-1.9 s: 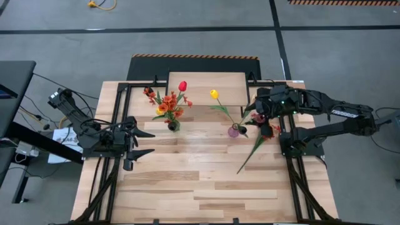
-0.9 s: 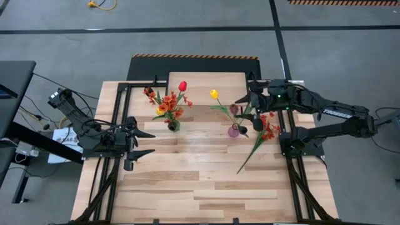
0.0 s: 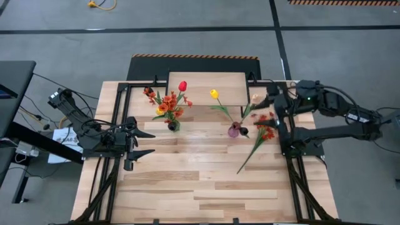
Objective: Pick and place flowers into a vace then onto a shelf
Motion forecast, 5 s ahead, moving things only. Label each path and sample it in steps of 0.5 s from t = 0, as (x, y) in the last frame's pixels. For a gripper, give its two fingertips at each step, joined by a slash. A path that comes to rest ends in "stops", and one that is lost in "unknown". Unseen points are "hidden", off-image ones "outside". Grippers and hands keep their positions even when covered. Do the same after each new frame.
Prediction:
robot's left gripper: (156, 137)/(155, 149) (156, 137)/(155, 149) (156, 137)/(155, 149) (156, 137)/(155, 149) (156, 139)/(155, 151) (156, 142)/(154, 155) (156, 144)/(154, 157) stops
robot's right gripper: (253, 122)/(250, 109) (264, 147)/(257, 135) (262, 141)/(262, 131) (262, 135)/(269, 129) (257, 147)/(267, 142) (252, 154)/(263, 152) (250, 151)/(261, 151) (248, 152)/(258, 153) (248, 154)/(258, 155) (249, 155)/(252, 155) (249, 155)/(251, 155)

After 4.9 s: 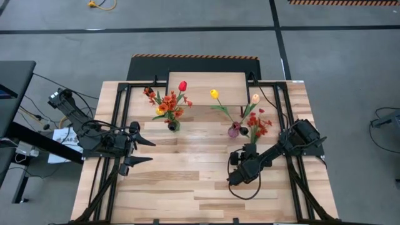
orange-red flower bunch: (255, 137) (251, 136) (256, 133) (262, 130) (266, 126) (267, 115) (269, 103) (275, 88) (281, 73) (268, 57) (237, 75)
robot's right gripper: (249, 155)/(252, 155) (250, 155)/(251, 155) (254, 154)/(254, 154) (261, 152)/(261, 152) (268, 148)/(268, 148) (271, 137)/(271, 137) (269, 125)/(269, 125) (275, 109)/(275, 109) (282, 97)/(282, 97) (271, 80)/(271, 80) (250, 103)/(250, 103)

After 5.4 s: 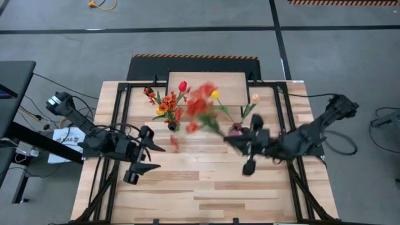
orange-red flower bunch: (206, 117) (184, 159) (181, 165) (179, 165) (176, 164) (177, 165) (181, 167) (185, 168) (187, 169) (188, 168) (197, 167)
robot's left gripper: (165, 150)/(160, 164) (178, 163)/(174, 177) (187, 171)/(184, 185) (188, 166)/(187, 180) (189, 165)/(187, 179) (189, 168)/(188, 175) (190, 174)/(190, 175) (192, 178)/(191, 178) (192, 178)/(192, 178) (192, 176)/(192, 178) (190, 172)/(188, 185)
robot's right gripper: (226, 137)/(226, 137) (204, 173)/(204, 173) (192, 171)/(192, 171) (194, 178)/(194, 178) (192, 174)/(192, 174) (192, 175)/(192, 175) (192, 177)/(193, 175) (188, 181)/(188, 177) (186, 180)/(186, 176) (186, 177)/(186, 176) (189, 173)/(189, 173)

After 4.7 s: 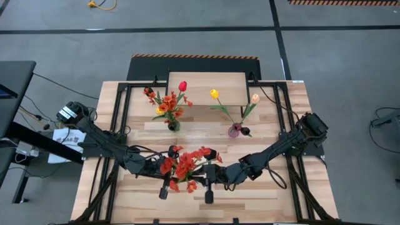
orange-red flower bunch: (189, 168) (202, 167) (255, 164) (276, 143) (283, 143) (285, 149) (292, 138) (277, 113) (272, 105) (267, 105) (261, 105)
robot's left gripper: (193, 172)/(192, 178) (186, 170)/(183, 185) (182, 171)/(179, 186) (183, 169)/(180, 184) (176, 163)/(172, 177) (171, 158)/(167, 173) (171, 155)/(168, 170) (162, 145)/(159, 161) (156, 136)/(154, 151) stops
robot's right gripper: (186, 176)/(186, 176) (197, 173)/(197, 173) (235, 164)/(235, 164) (251, 147)/(251, 147) (262, 168)/(262, 168) (258, 191)/(258, 191) (266, 139)/(266, 139) (254, 111)/(254, 111) (256, 108)/(256, 108) (253, 109)/(253, 109) (246, 110)/(246, 110)

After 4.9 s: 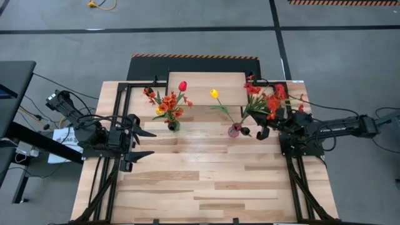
orange-red flower bunch: (261, 105) (258, 106) (255, 107) (253, 108) (251, 108) (250, 109) (250, 109) (249, 109) (248, 110) stops
robot's right gripper: (247, 110)/(247, 110) (243, 111)/(243, 111) (241, 112)/(241, 112) (238, 114)/(238, 114) (238, 115)/(238, 114) (237, 116)/(238, 114) (237, 116)/(238, 113) (237, 116)/(237, 115) (237, 117)/(238, 114) (236, 120)/(237, 117) (236, 120)/(238, 115)

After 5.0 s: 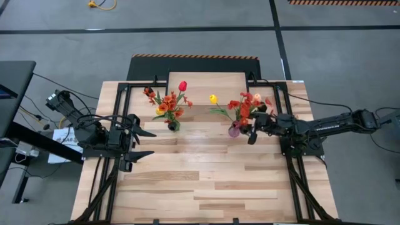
yellow tulip: (222, 112) (222, 112) (221, 117) (221, 124) stops
robot's right gripper: (236, 120)/(238, 115) (235, 121)/(238, 112) (235, 124)/(238, 115) (240, 125)/(242, 116) (245, 125)/(247, 116) (250, 126)/(253, 118) (250, 134)/(252, 127) (249, 137)/(252, 130) (247, 135)/(251, 128) (244, 134)/(248, 127) (241, 136)/(245, 128)

